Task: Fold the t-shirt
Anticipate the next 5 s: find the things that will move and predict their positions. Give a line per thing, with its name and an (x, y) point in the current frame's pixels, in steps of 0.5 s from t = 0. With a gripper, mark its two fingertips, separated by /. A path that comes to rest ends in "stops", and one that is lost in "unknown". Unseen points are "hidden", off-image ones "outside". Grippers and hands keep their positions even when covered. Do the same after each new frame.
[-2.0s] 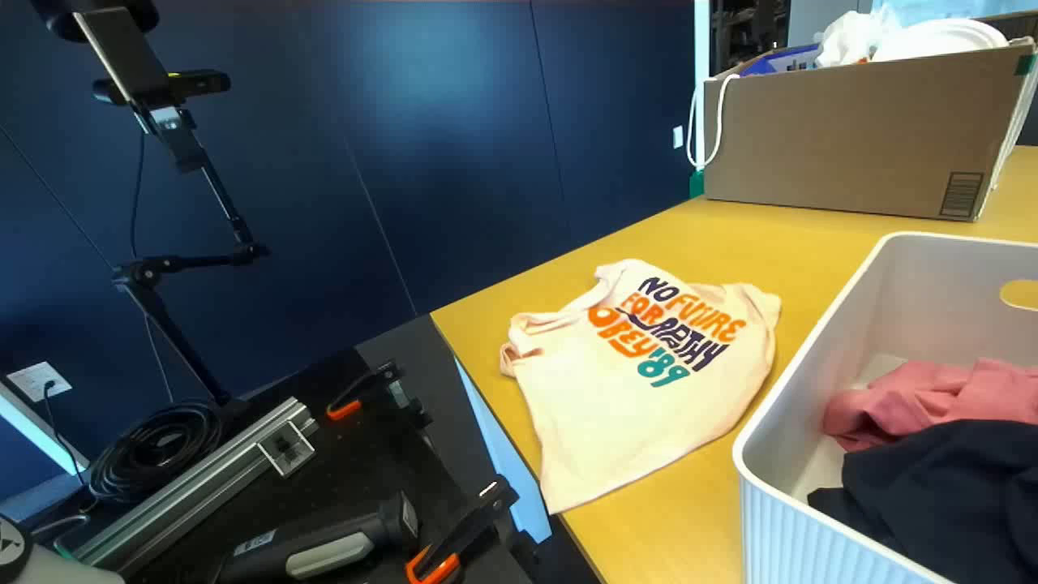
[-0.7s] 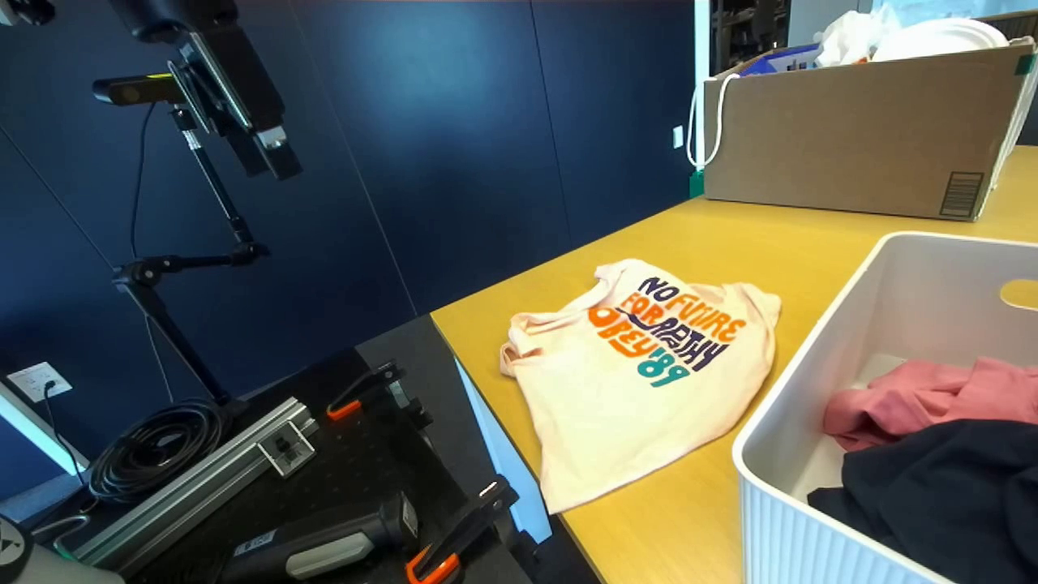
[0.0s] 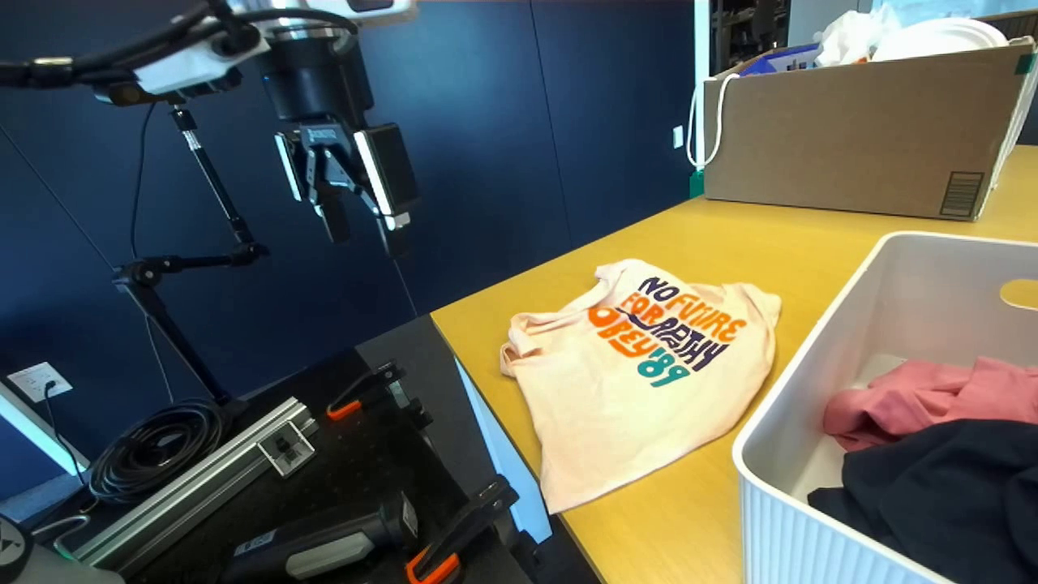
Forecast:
peach printed t-shirt: (633, 371) (633, 371) (633, 371) (633, 371) (633, 371) (633, 371) (633, 371) (633, 371) (624, 369) (594, 358) (590, 355)
gripper: (399, 252)/(346, 240) (494, 271)/(427, 263) (521, 293)/(460, 288) (537, 337)/(480, 335) (554, 333)/(501, 340) (560, 322)/(510, 331) (545, 327)/(503, 334) (529, 336)/(515, 338) (507, 327)/(506, 327) (475, 286)/(474, 286) (476, 274)/(474, 274)

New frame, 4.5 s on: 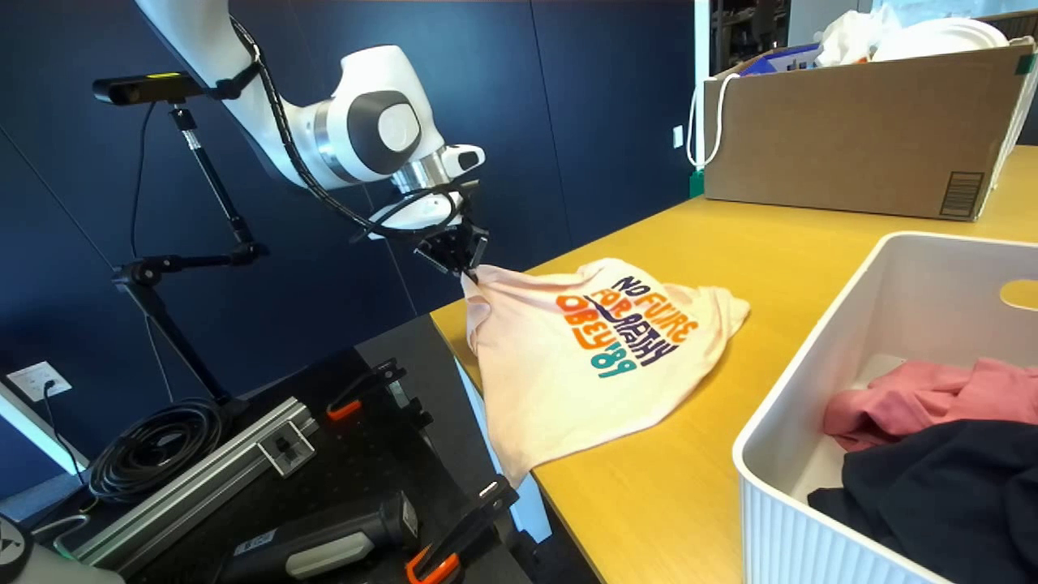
peach printed t-shirt: (592, 357) (590, 355) (590, 354) (600, 357) (608, 358) (614, 357) stops
gripper: (474, 284)/(472, 284) (478, 274)/(476, 274) (516, 284)/(514, 284) (589, 278)/(587, 278) (639, 290)/(637, 291) (691, 321)/(670, 322) (654, 293)/(599, 298) (584, 260)/(523, 264) (576, 262)/(516, 265) (517, 306)/(469, 300) (486, 371)/(444, 359)

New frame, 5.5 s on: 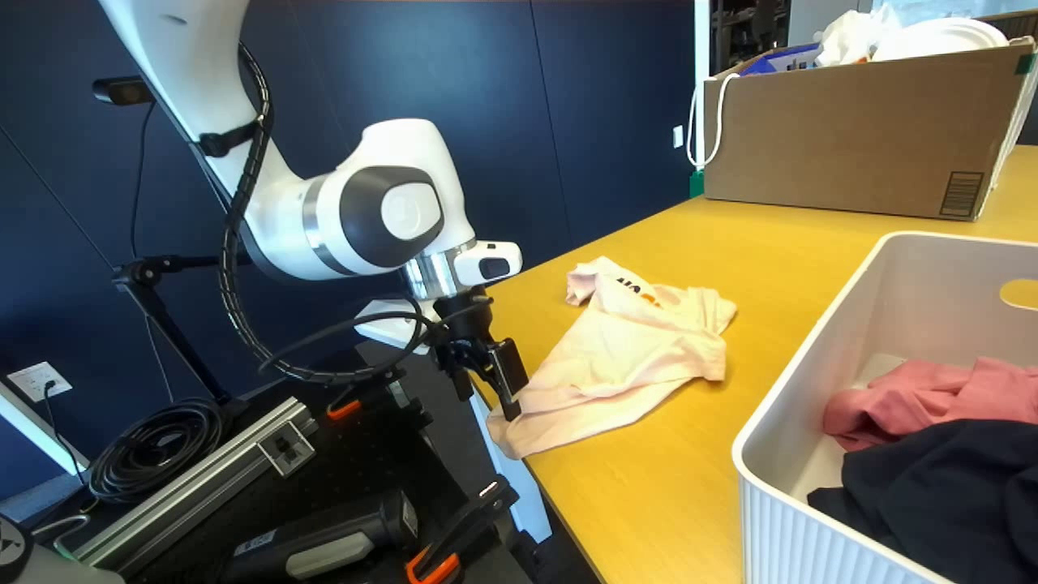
gripper: (512, 414)/(469, 397) (518, 431)/(480, 417) (479, 452)/(466, 446) (496, 474)/(491, 471) (515, 442)/(487, 430) (517, 410)/(477, 399) (509, 407)/(469, 397) (508, 426)/(472, 414) (506, 433)/(492, 428) (509, 448)/(505, 446) (590, 414)/(586, 412)

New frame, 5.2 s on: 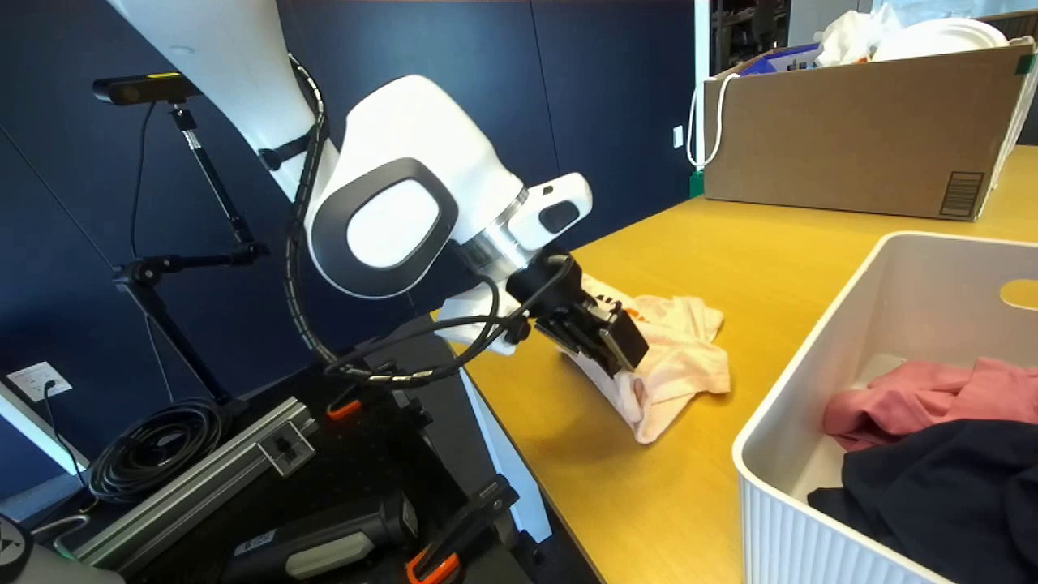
peach printed t-shirt: (641, 349) (649, 330) (650, 321) (647, 327) (647, 326) (647, 326) (647, 326) (646, 326) (644, 326) (639, 321) (633, 324)
gripper: (622, 375)/(618, 374) (677, 278)/(671, 278) (675, 258)/(670, 259) (678, 298)/(673, 298) (691, 291)/(663, 295) (661, 278)/(611, 278) (657, 286)/(610, 270) (661, 290)/(617, 272) (650, 322)/(611, 300) (644, 330)/(614, 313) (626, 330)/(618, 326)

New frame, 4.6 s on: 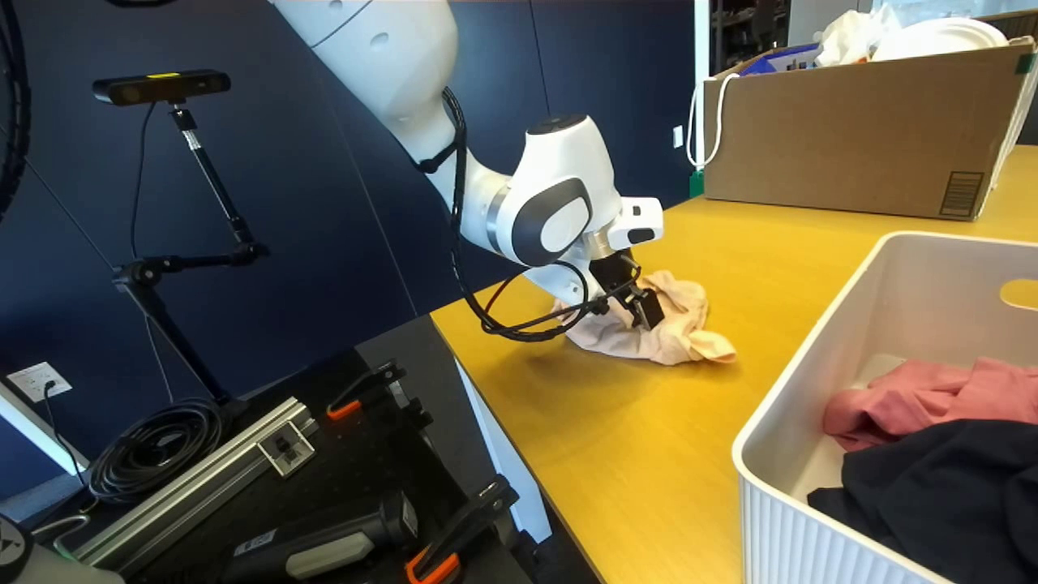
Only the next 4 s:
peach printed t-shirt: (637, 320) (635, 326) (667, 342) (723, 318) (805, 333) (852, 422) (904, 474) (919, 490) (914, 486)
gripper: (641, 330)/(616, 315) (623, 332)/(618, 329) (650, 342)/(650, 342) (736, 299)/(736, 299) (847, 325)/(847, 325) (845, 460)/(845, 460) (960, 549)/(914, 503) (1036, 457)/(892, 360) (806, 243)/(717, 210)

